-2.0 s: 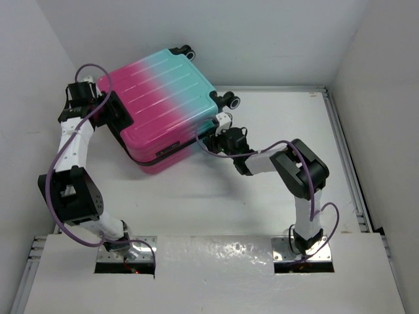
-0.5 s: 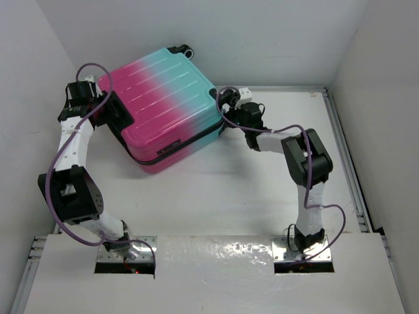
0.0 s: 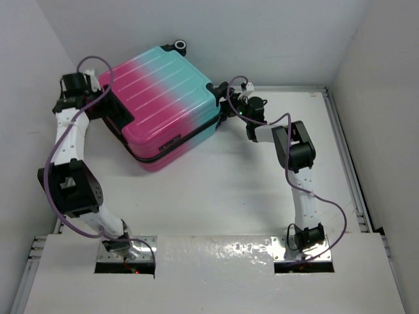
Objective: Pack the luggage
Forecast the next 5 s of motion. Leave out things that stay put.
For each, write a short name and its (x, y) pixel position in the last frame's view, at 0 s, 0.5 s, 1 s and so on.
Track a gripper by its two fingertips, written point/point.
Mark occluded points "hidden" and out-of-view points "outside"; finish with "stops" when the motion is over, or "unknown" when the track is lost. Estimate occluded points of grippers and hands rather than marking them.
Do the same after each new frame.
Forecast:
pink and teal suitcase: (161, 107) (155, 108) (139, 111) (137, 112) (137, 112) (137, 112) (137, 112) (136, 113) (138, 123) (137, 126) (135, 130)
robot's left gripper: (102, 113)/(118, 109) (206, 68)/(223, 88) (208, 104)/(217, 124) (173, 75)/(185, 89) (182, 104)/(183, 117) (202, 114)/(200, 138) (205, 122)/(204, 145) (202, 130)/(201, 140) (183, 162)/(180, 173) (179, 160)/(175, 172) (164, 177)/(159, 189)
robot's right gripper: (217, 103)/(218, 103) (211, 113)/(212, 113) (194, 138)/(195, 138) (194, 139)/(195, 138) (194, 139)/(195, 138) (194, 139)/(195, 138) (194, 139)/(195, 139) (192, 141)/(193, 141) (182, 165)/(182, 165) (194, 140)/(195, 140) (257, 97)/(258, 97)

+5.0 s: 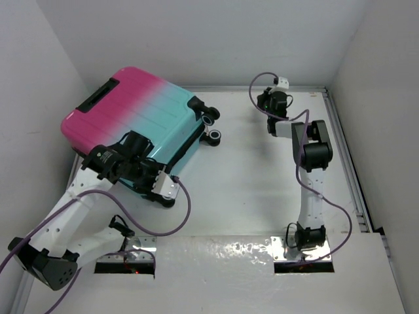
pink and teal suitcase: (135, 130) (139, 125) (139, 126) (137, 129) (160, 120) (160, 116) stops
robot's left gripper: (164, 177)/(159, 189) (150, 121)/(168, 146) (53, 131)/(58, 130) (74, 166)/(78, 164) (104, 103)/(110, 103) (92, 102)/(106, 102) (62, 89)/(86, 92) (81, 127)/(102, 133) (84, 136)/(103, 142) (85, 137)/(104, 143) (79, 131)/(104, 138)
robot's right gripper: (257, 97)/(258, 97) (213, 69)/(218, 68) (199, 72)/(204, 72) (198, 108)/(200, 107) (210, 122)/(212, 122) (216, 131)/(224, 128) (212, 162)/(218, 154) (209, 156)/(211, 154) (208, 158)/(208, 158) (204, 162)/(204, 162) (225, 166)/(239, 147)

